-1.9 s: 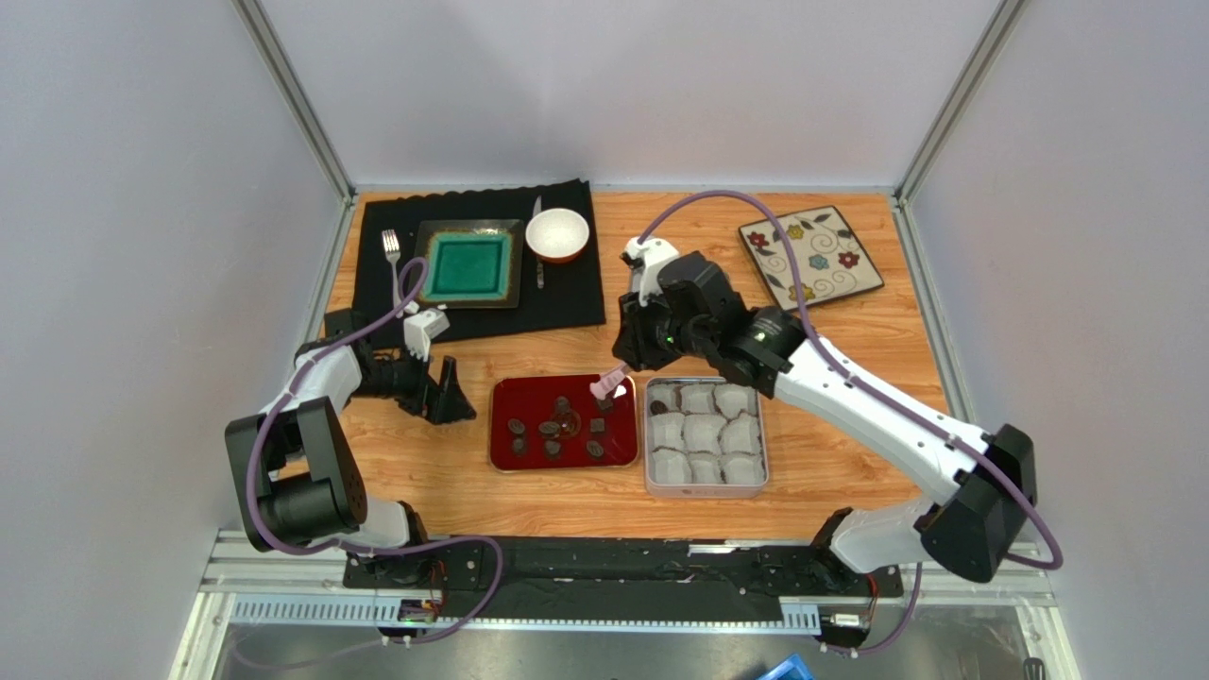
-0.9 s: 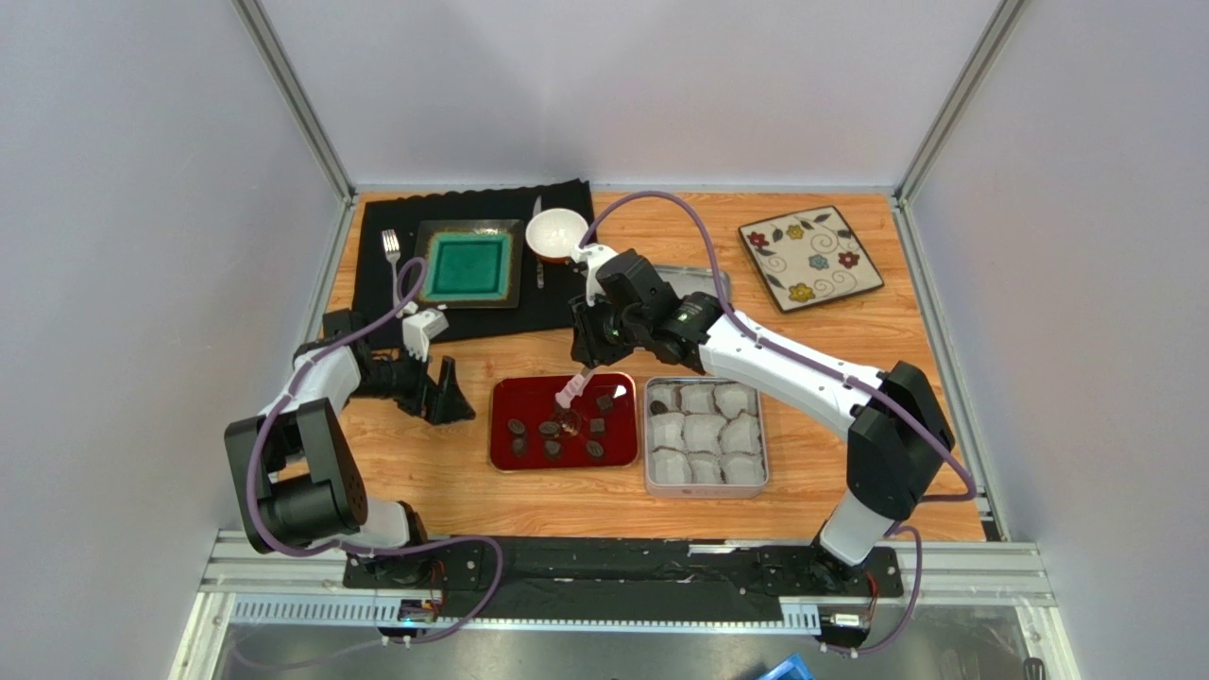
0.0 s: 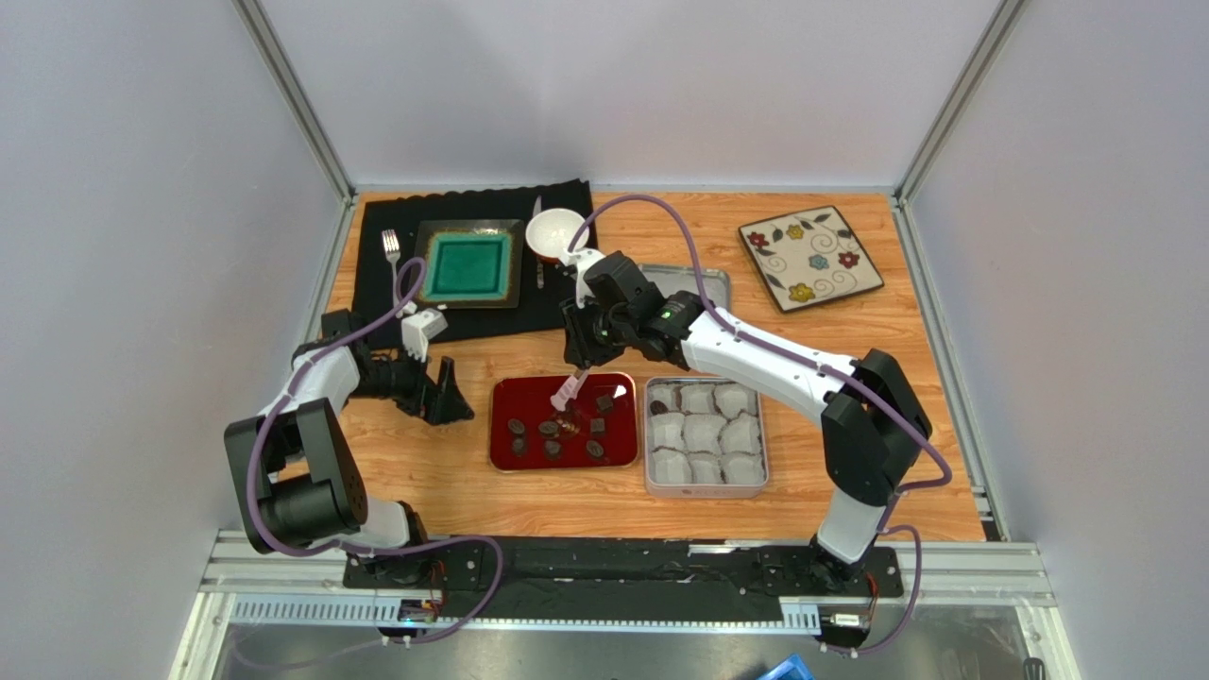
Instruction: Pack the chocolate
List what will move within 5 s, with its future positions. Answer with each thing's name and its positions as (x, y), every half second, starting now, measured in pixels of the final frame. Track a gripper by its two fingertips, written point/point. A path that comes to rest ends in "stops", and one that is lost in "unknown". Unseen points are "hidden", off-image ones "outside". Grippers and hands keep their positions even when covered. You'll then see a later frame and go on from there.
pink-tipped metal tongs: (574, 380) (574, 380) (571, 383) (597, 359) (674, 367) (707, 377) (719, 382) (717, 402) (723, 438) stops
dark chocolate piece: (561, 406) (561, 406) (560, 408) hidden hidden hidden (696, 404) stops
robot's right gripper: (568, 357)/(578, 353) (566, 359)/(575, 354) (561, 363)/(570, 359) (583, 343)/(592, 338) (677, 345)/(687, 341) (708, 361)/(718, 358) (715, 359)/(725, 357) (714, 355)/(726, 353) (716, 362)/(721, 361) (710, 431)/(716, 429) (718, 446)/(728, 444)

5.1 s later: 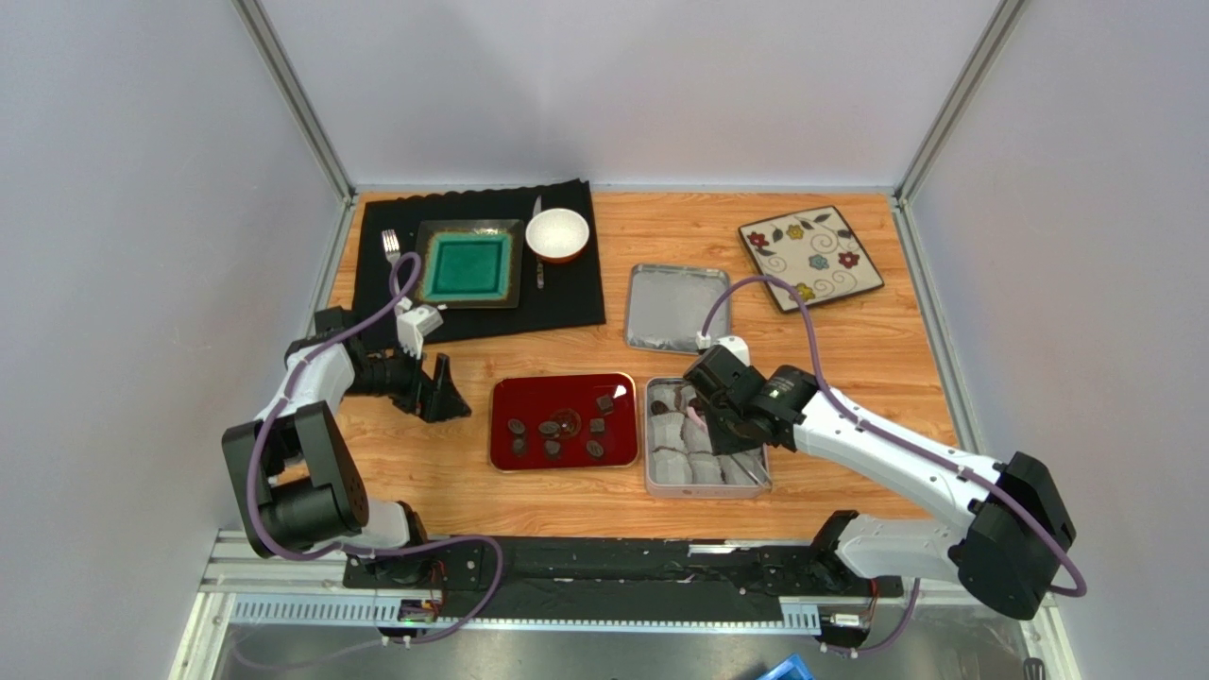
pink-tipped metal tongs: (723, 438) (723, 438) (722, 438) (718, 440) (720, 431) (694, 411) (601, 427) (561, 438) (528, 486) (502, 495) (502, 495)
robot's left gripper: (444, 395)/(470, 410) (444, 395)/(470, 411) (443, 395)/(469, 411) (442, 395)/(469, 411) (441, 392)/(468, 407) (452, 381)/(472, 400) (517, 362)/(515, 407) (526, 395)/(521, 436) (526, 420)/(524, 436) (515, 440)/(515, 462) (456, 459)/(465, 497)
robot's right gripper: (718, 445)/(729, 442) (719, 440)/(731, 437) (711, 447)/(721, 444) (712, 448)/(719, 446) (713, 427)/(713, 427) (695, 407)/(695, 407) (599, 430)/(599, 430) (567, 436)/(567, 436) (572, 439)/(572, 439) (585, 472)/(587, 468) (585, 463)/(585, 462)

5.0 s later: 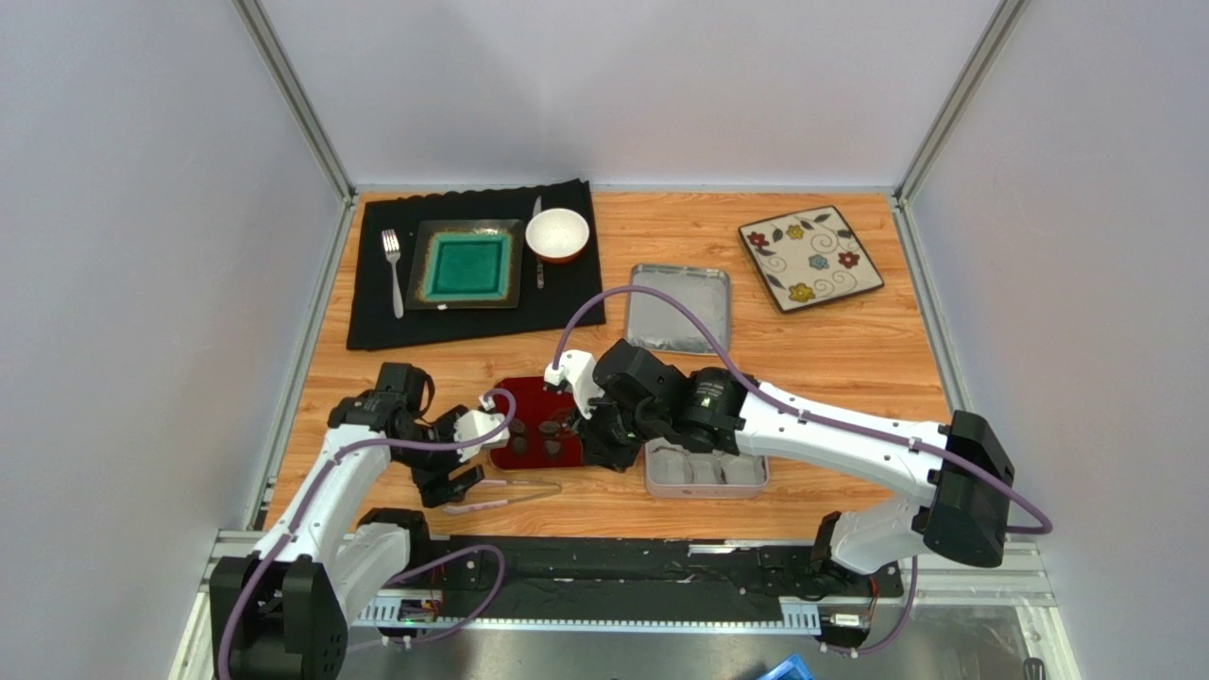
pink-tipped metal tongs: (502, 495) (502, 495) (502, 486) (510, 484) (530, 431) (549, 382) (550, 384) (550, 387) (548, 390) (553, 381) (555, 379)
robot's left gripper: (454, 460)/(463, 498) (450, 452)/(458, 488) (456, 465)/(458, 476) (460, 477)/(460, 477) (481, 427)/(481, 427) (523, 400)/(523, 400) (528, 406)/(528, 406) (529, 410)/(529, 410) (528, 412)/(528, 412) (528, 417)/(528, 417) (530, 400)/(527, 422)
robot's right gripper: (584, 462)/(585, 461) (589, 463)/(589, 463) (591, 461)/(591, 461) (594, 459)/(594, 459) (593, 451)/(623, 409) (604, 427)/(628, 383) (576, 409)/(594, 365) (546, 417)/(561, 376) (531, 402)/(544, 367) (533, 395)/(539, 380) (538, 393)/(542, 383)

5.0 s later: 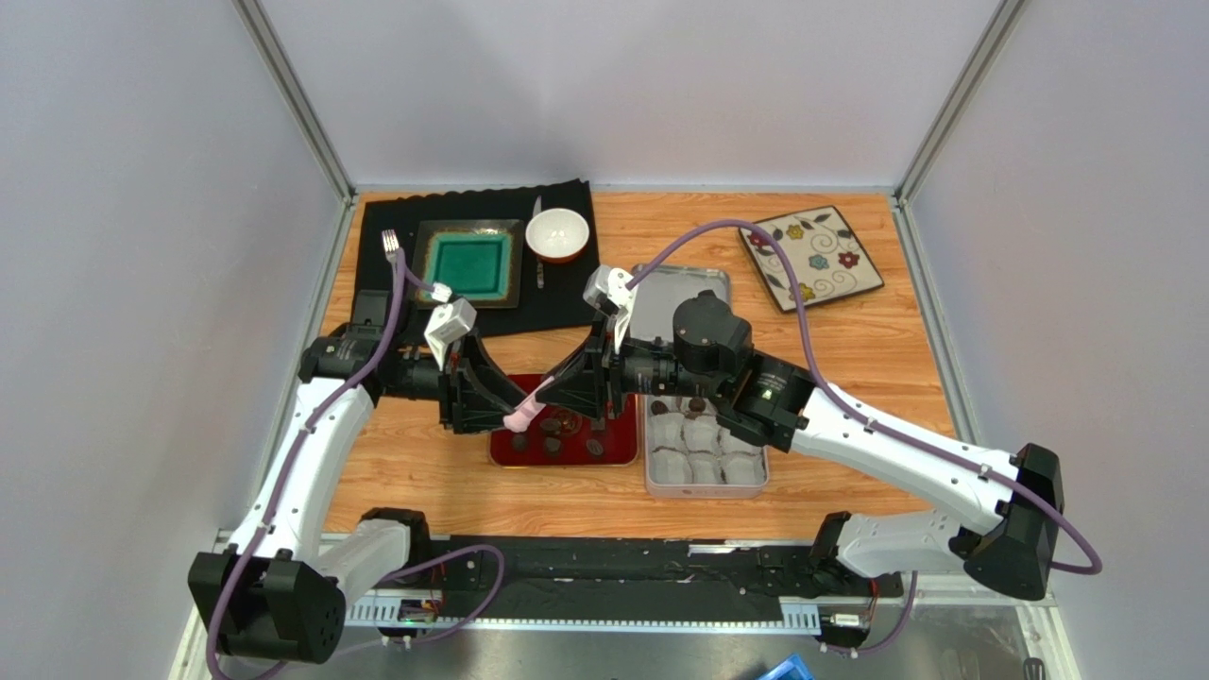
pink-tipped metal tongs: (553, 380) (598, 372) (625, 361) (618, 370) (608, 359) hidden hidden hidden hidden hidden hidden
robot's left gripper: (530, 401)/(527, 421) (527, 384)/(529, 420) (514, 371)/(525, 400) (460, 363)/(493, 388) (448, 377)/(481, 387) (441, 396)/(477, 404) stops
robot's right gripper: (537, 393)/(541, 382) (579, 381)/(583, 371) (608, 366)/(615, 358) (597, 371)/(603, 365) (605, 350)/(614, 346) (608, 340)/(617, 338) (604, 339)/(613, 337) (599, 369)/(608, 367) (597, 371)/(606, 368) (599, 373)/(608, 371) (598, 377)/(615, 373)

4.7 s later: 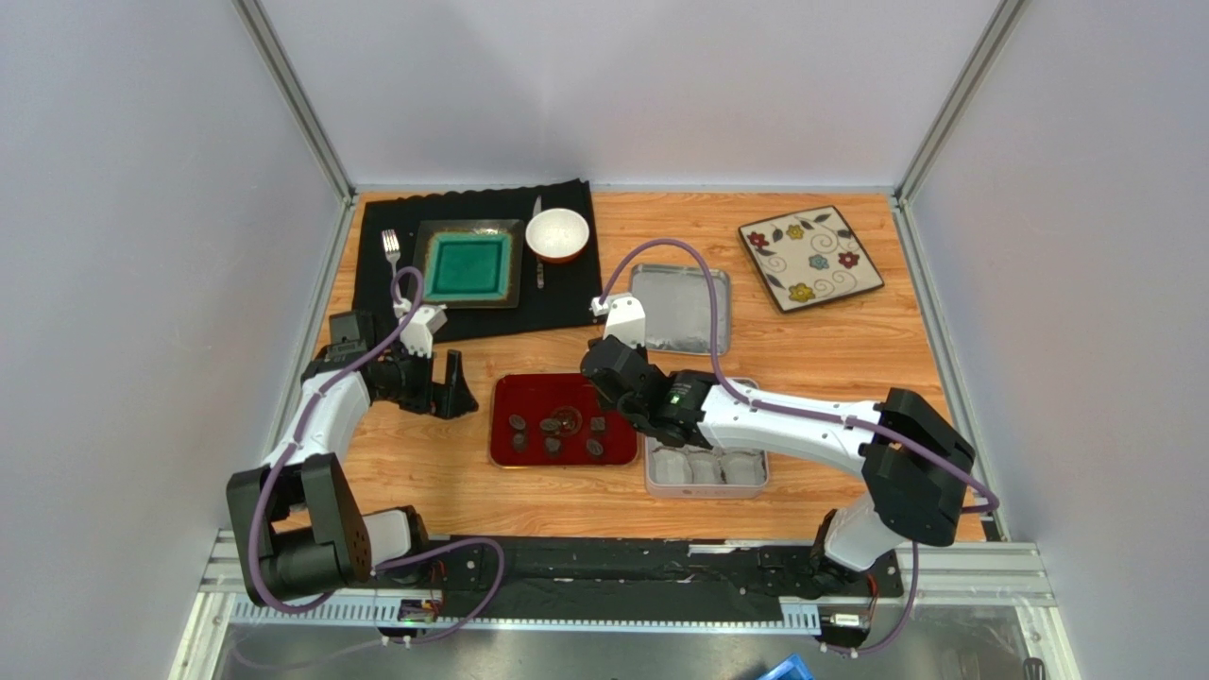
pink-tipped metal tongs: hidden hidden (601, 397) (605, 421) (610, 455) stops
robot's right gripper: (600, 375)/(611, 372) (598, 377)/(615, 373) (594, 377)/(617, 371) (592, 377)/(616, 371) (601, 389)/(621, 384) (569, 415)/(615, 403) (576, 430)/(621, 423) (585, 433)/(628, 428) (590, 432)/(630, 429) (596, 432)/(624, 431) (604, 431)/(621, 431)

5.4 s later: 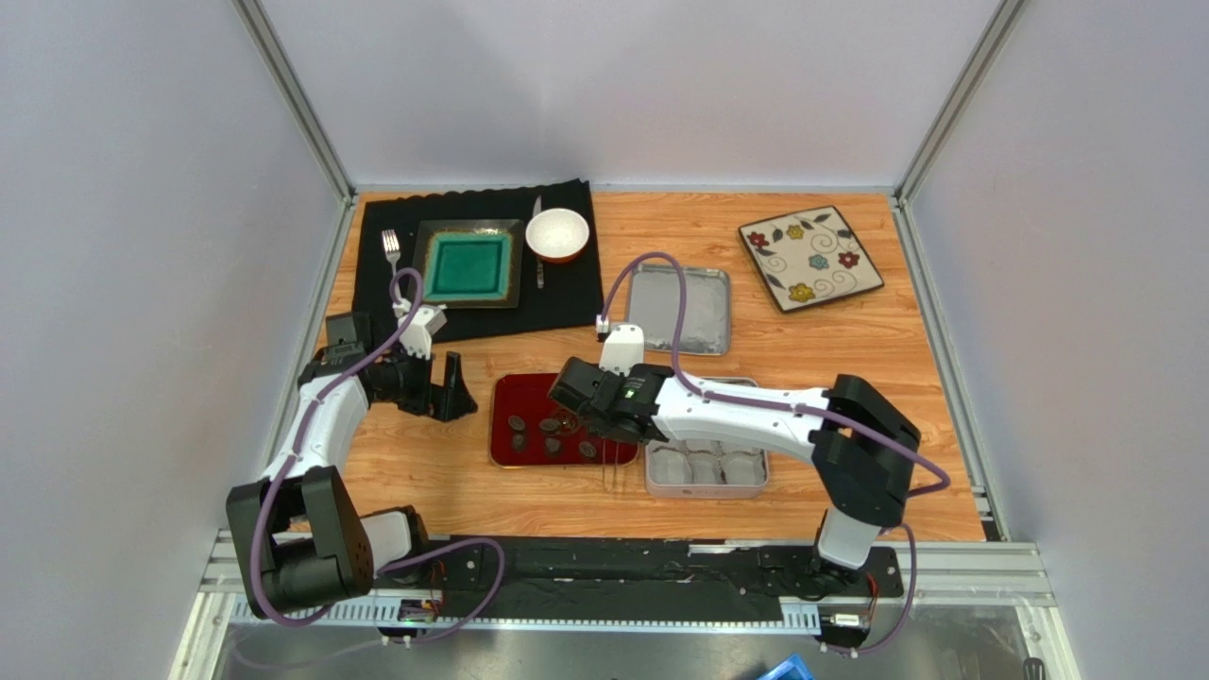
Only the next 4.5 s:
pink-tipped metal tongs: (616, 442) (676, 446) (743, 459) (731, 459) (727, 455) (728, 455) (717, 454) (630, 460) (558, 457) (549, 441)
robot's left gripper: (440, 395)/(475, 406) (440, 396)/(476, 407) (442, 397)/(477, 407) (442, 397)/(477, 407) (442, 397)/(477, 407) (441, 394)/(476, 405) (441, 394)/(476, 405) (466, 373)/(488, 392) (497, 358)/(501, 388) (512, 374)/(511, 413)
robot's right gripper: (604, 415)/(621, 415) (670, 410)/(688, 411) (735, 432)/(753, 435) (722, 436)/(739, 437) (719, 431)/(741, 433) (718, 432)/(740, 433) (718, 426)/(718, 426) (612, 436)/(613, 435) (542, 450)/(542, 450) (527, 428)/(527, 427)

